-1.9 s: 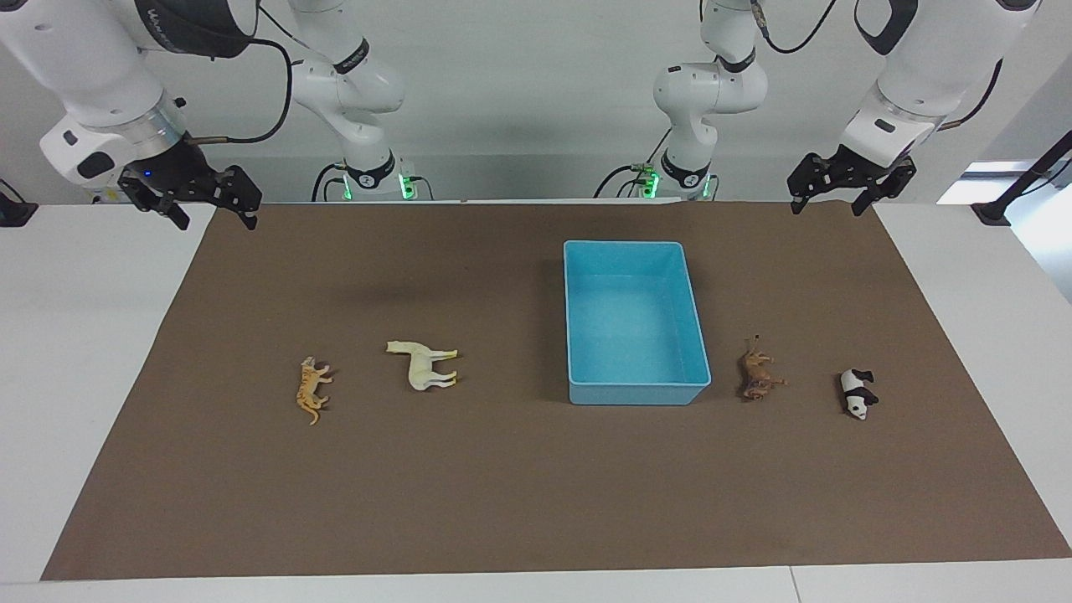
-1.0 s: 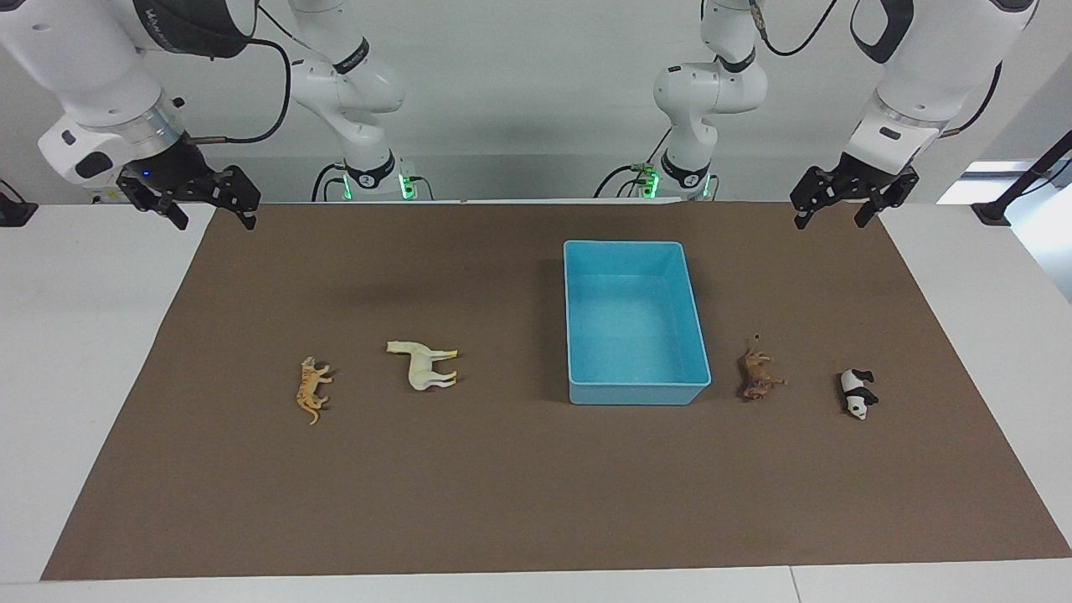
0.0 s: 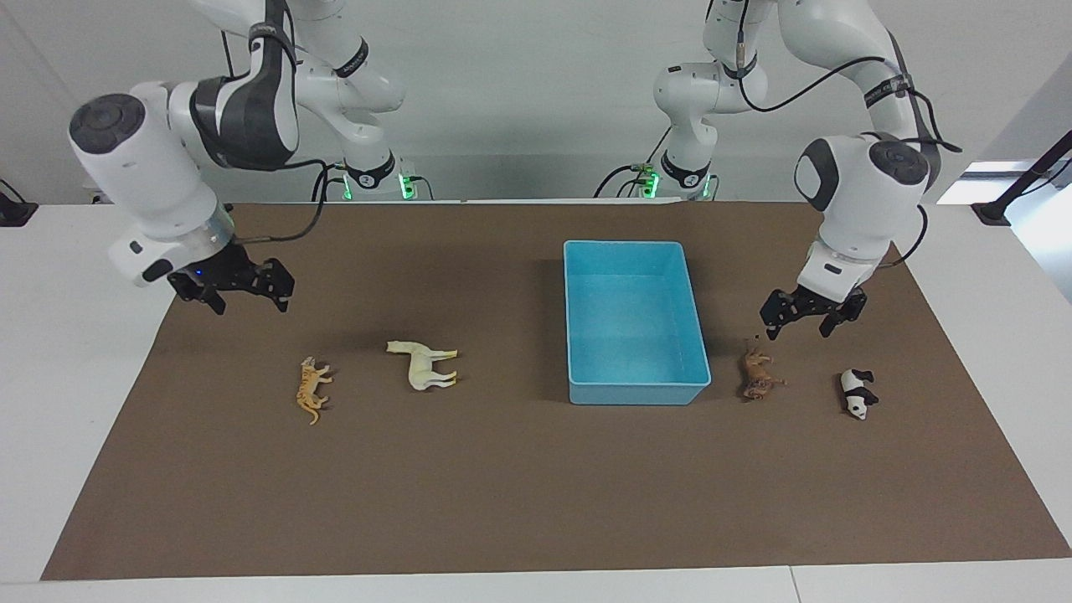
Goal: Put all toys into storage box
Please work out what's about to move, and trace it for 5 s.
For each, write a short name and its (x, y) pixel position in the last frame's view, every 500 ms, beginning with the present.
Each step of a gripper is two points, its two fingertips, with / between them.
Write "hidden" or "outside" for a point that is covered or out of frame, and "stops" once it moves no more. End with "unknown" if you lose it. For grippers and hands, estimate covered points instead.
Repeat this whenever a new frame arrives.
orange toy tiger: (312, 387) (312, 387) (312, 387) (311, 388) (310, 391) (310, 393) (311, 394) (344, 373) (487, 287) (601, 268) (626, 297)
brown toy lion: (759, 375) (759, 375) (759, 375) (760, 376) (763, 378) (775, 353) (666, 333) (614, 331) stops
robot's left gripper: (767, 350)/(815, 347) (755, 356)/(801, 354) (744, 366)/(788, 364) (742, 370)/(781, 369) (746, 375)/(762, 374) (767, 346)/(784, 344) (635, 305)/(661, 301) (693, 313)/(744, 311) (836, 365)/(891, 368) (850, 397)/(902, 401) (837, 396)/(886, 399)
robot's right gripper: (235, 337)/(291, 334) (269, 376)/(320, 375) (280, 385)/(329, 384) (286, 387)/(334, 385) (289, 391)/(331, 389) (296, 393)/(324, 393) (303, 393)/(320, 393) (307, 373)/(327, 372) (485, 278)/(507, 278) (619, 298)/(638, 296) (609, 294)/(643, 293)

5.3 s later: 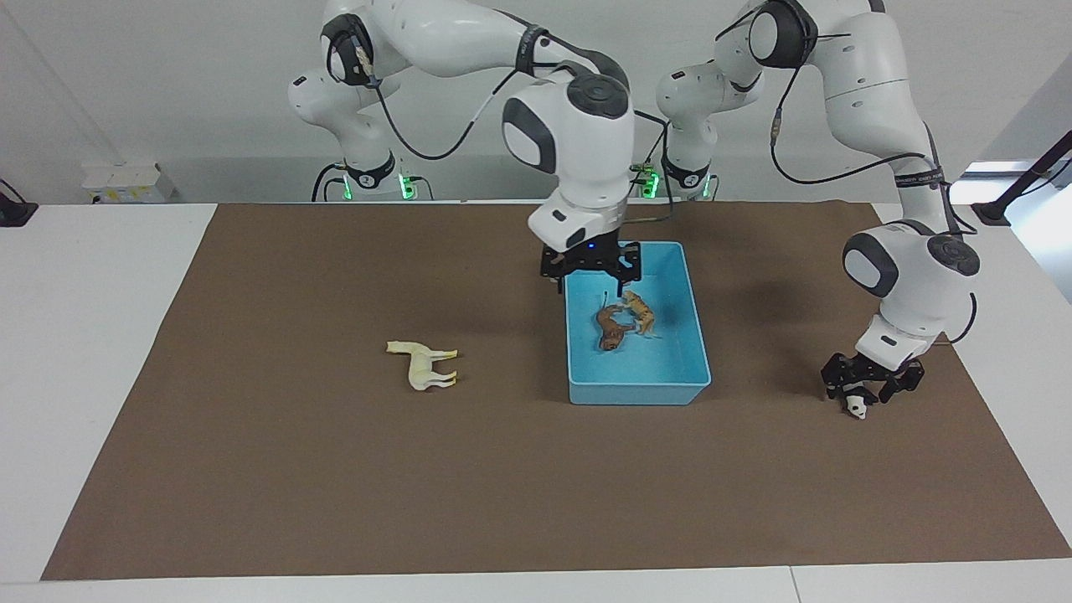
cream toy horse: (424, 365) (424, 365) (424, 365) (424, 365) (423, 366) (422, 368) (450, 344) (575, 295) (641, 319) (644, 330) (645, 328)
black and white toy panda: (858, 392) (854, 394) (777, 364) (696, 336) (629, 336) (625, 367) stops
robot's left gripper: (836, 396)/(885, 399) (839, 398)/(869, 399) (810, 385)/(837, 383) (630, 330)/(656, 324) (627, 322)/(671, 311) (724, 272)/(774, 264) (779, 229)/(834, 225) stops
robot's right gripper: (571, 289)/(623, 292) (435, 327)/(491, 327) (402, 356)/(451, 352) (398, 367)/(445, 363) (395, 371)/(441, 368) (407, 375)/(429, 374) (406, 348)/(429, 347) (583, 285)/(608, 282) (616, 320)/(644, 316) (577, 306)/(631, 306) (395, 341)/(456, 342)

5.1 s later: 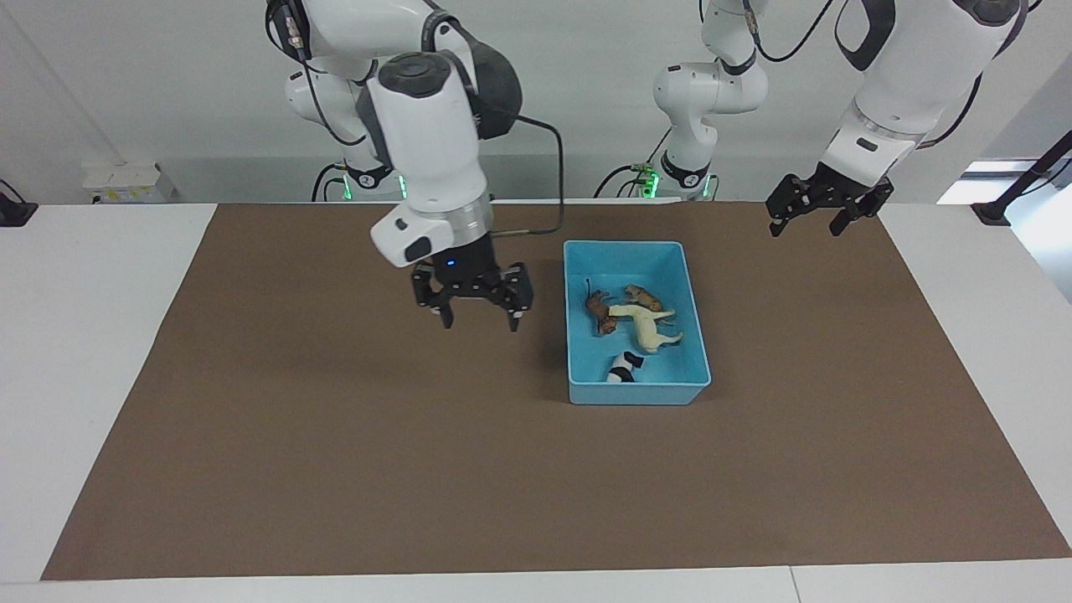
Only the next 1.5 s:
robot's right gripper: (370, 348)/(432, 348) (217, 336)/(282, 330) (179, 222)/(244, 219) (157, 214)/(224, 213)

